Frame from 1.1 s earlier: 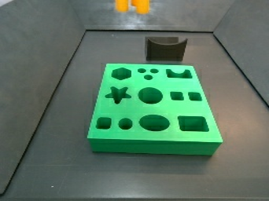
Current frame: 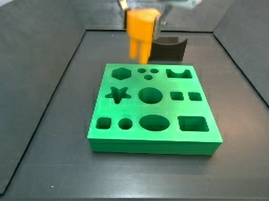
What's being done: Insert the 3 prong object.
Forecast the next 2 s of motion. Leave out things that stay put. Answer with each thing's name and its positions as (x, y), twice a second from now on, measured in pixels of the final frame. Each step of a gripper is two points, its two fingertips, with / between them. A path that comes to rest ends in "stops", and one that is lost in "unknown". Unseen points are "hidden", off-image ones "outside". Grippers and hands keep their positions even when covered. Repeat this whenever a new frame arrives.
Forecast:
orange three-prong object: (142, 33) (142, 47) (150, 49) (144, 58) (141, 68)
robot gripper: (125, 29)/(156, 39) (128, 42)/(151, 55) (137, 44)/(160, 57) (129, 55)/(153, 66) (129, 65)/(150, 77)

